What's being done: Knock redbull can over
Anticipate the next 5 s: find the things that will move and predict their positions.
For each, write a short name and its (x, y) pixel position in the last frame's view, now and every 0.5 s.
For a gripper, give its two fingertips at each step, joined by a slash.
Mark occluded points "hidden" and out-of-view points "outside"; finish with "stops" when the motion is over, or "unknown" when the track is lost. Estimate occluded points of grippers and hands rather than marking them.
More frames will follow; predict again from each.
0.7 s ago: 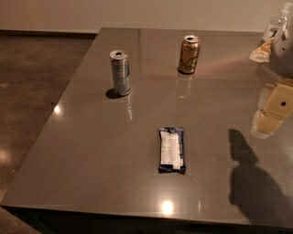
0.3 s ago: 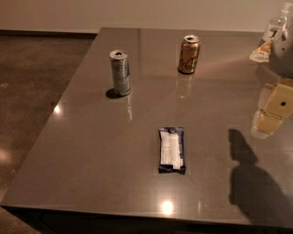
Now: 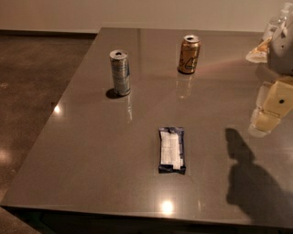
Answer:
silver and blue Red Bull can: (120, 73) (120, 73) (120, 73) (120, 73) (120, 73) (120, 73) (120, 73) (121, 73) (122, 72) (130, 68) (146, 64)
robot gripper: (257, 133)/(249, 58) (225, 122)/(227, 52) (187, 113)/(201, 49) (153, 105)/(176, 47) (130, 99)/(154, 47) (113, 94)/(137, 46) (106, 87)/(130, 45) (103, 79)/(124, 48) (110, 72)/(120, 57) (119, 66)/(129, 53) (134, 62)/(143, 50)

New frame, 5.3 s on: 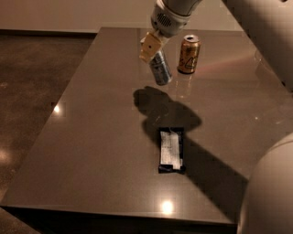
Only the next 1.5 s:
silver and blue Red Bull can: (157, 62) (168, 72) (171, 84) (172, 91)
robot gripper: (144, 60)/(152, 48) (156, 73)/(163, 58) (160, 87)/(165, 72) (161, 96)/(166, 80)

